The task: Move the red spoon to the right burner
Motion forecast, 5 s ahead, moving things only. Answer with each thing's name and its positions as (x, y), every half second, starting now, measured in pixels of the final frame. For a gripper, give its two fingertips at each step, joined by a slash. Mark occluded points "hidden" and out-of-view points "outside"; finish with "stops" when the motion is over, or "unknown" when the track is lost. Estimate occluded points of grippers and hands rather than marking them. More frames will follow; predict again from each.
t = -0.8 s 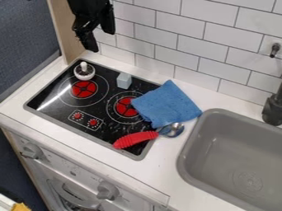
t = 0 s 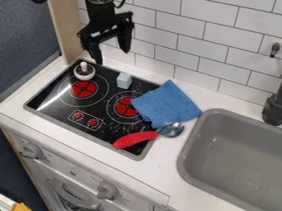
red-handled metal spoon: (149, 136) (149, 136) (149, 136) (149, 137) (149, 139) (161, 143) (174, 147) (183, 146) (182, 125) (149, 113) (134, 105)
black robot gripper: (100, 64)/(126, 52) (105, 89)/(135, 90) (110, 110)/(140, 120) (115, 124)/(141, 138) (121, 137)/(142, 156) (134, 145)/(152, 161) (146, 153)/(162, 166) (157, 157)/(170, 167) (157, 142)/(174, 148) (138, 132)/(157, 131) (133, 125)/(151, 121)

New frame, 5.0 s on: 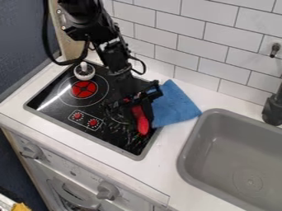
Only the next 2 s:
red-handled metal spoon: (134, 105) (136, 92) (121, 95) (105, 98) (96, 100)
light blue cube: hidden (122, 80) (112, 78) (103, 76) (97, 74)
black robot gripper: (133, 125)/(151, 121) (135, 113)/(151, 107) (122, 117)/(137, 110) (109, 121)/(124, 113) (101, 123)/(116, 115)

